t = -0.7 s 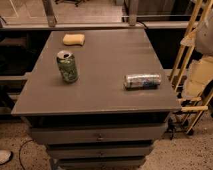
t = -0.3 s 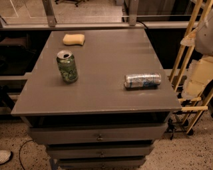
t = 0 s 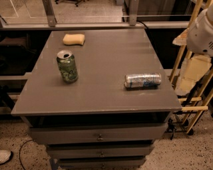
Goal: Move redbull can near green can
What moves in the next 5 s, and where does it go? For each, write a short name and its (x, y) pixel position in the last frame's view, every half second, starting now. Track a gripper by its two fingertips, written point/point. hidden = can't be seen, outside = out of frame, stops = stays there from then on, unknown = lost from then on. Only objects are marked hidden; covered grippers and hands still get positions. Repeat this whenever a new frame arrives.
silver and blue Red Bull can: (143, 80) (143, 80) (143, 80) (143, 80) (143, 80) (143, 80) (142, 79) (141, 77) (140, 75) (135, 73) (122, 73)
robot gripper with yellow fingers: (173, 42)/(178, 94) (157, 45)/(168, 88) (150, 49)/(162, 88) (147, 54)/(159, 91) (144, 59)/(156, 95) (142, 62)/(153, 93) (141, 66)/(148, 88) (142, 69)/(145, 84) (141, 67)/(144, 82) (136, 65)/(140, 80) (123, 66)/(127, 80)

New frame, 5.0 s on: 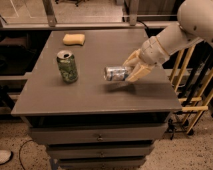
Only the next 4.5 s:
silver and blue Red Bull can: (122, 73) (107, 72) (97, 74) (91, 77) (86, 79) (85, 79) (84, 80) stops
robot gripper with yellow fingers: (123, 66)/(127, 80) (108, 63)/(113, 78) (98, 65)/(104, 79) (91, 68)/(98, 82) (87, 69)/(93, 84) (85, 70)/(91, 84) (84, 70)/(90, 84) (83, 67)/(93, 86) (81, 56)/(103, 92) (94, 49)/(115, 86)

